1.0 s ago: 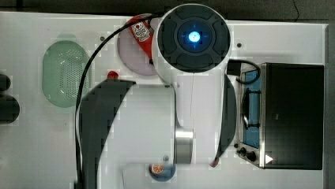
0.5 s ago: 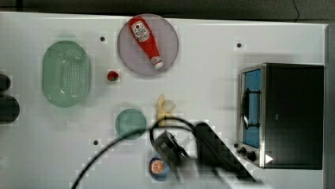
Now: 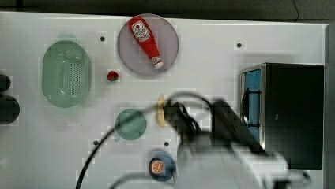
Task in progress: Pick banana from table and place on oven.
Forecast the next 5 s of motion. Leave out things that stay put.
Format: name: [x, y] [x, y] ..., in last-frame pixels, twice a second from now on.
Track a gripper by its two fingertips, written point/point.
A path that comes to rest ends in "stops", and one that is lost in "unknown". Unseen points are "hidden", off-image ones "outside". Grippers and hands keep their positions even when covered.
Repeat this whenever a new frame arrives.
yellow peeled banana: [165, 110] [165, 110] hidden hidden hidden [165, 102] stops
gripper: [208, 144]/[182, 111] [186, 125]/[168, 105] [179, 121]/[163, 104] [173, 121]/[158, 106] [167, 128]/[157, 118] [165, 119]/[159, 113] [169, 117]/[162, 110] [182, 123]/[171, 111] [211, 128]/[201, 116] [288, 134]/[279, 124] [321, 141]/[310, 134]

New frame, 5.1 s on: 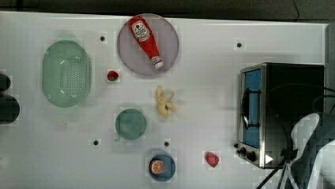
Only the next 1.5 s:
gripper: [324, 134]/[312, 127] [327, 128]/[300, 115] [328, 132]/[297, 119] [280, 121]/[245, 98]

